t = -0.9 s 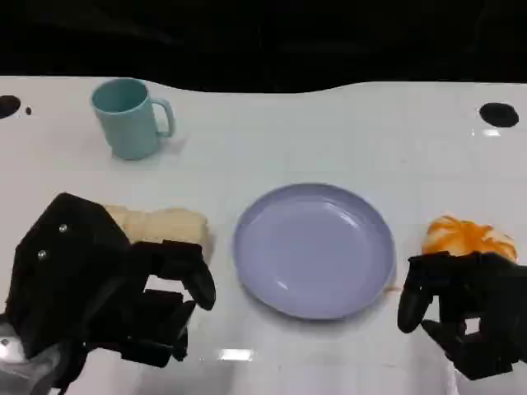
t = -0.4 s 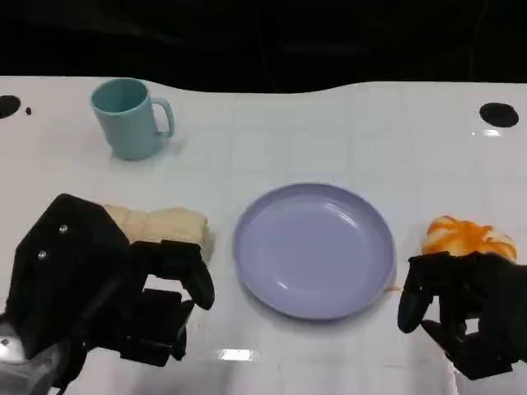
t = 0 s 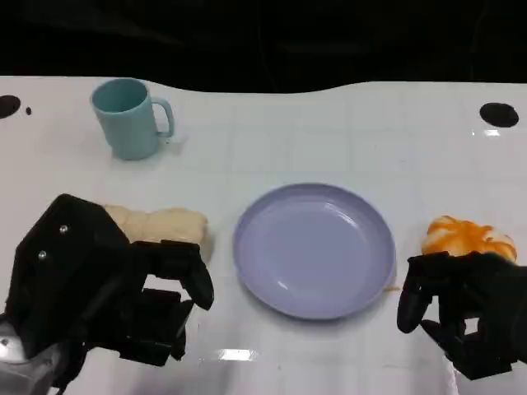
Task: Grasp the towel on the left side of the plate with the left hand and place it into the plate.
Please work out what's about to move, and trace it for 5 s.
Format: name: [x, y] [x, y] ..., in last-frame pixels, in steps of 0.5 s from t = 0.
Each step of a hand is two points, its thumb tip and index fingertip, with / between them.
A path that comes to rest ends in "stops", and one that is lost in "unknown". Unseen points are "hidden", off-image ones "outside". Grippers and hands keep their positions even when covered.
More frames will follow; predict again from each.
rolled beige towel: [133, 235] [133, 235] [133, 235] [133, 235] [133, 235] [128, 240] [133, 223] [181, 196] [263, 197] [298, 232] [310, 254]
left black robot hand: [191, 302]/[207, 307] [194, 295]/[210, 297] [199, 285]/[218, 229] [155, 249]/[177, 174] [142, 253]/[160, 192] [135, 265]/[151, 216] [142, 248]/[156, 194] [189, 224]/[204, 163] [269, 227]/[286, 168] [306, 261]/[327, 207] [306, 253]/[333, 181]

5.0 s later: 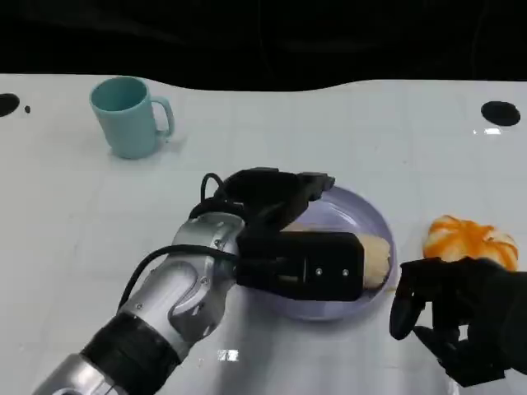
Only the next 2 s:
left black robot hand: [306, 253]/[333, 181] [290, 242]/[307, 173] [254, 244]/[273, 198] [191, 280]/[218, 287] [188, 309]/[203, 313]

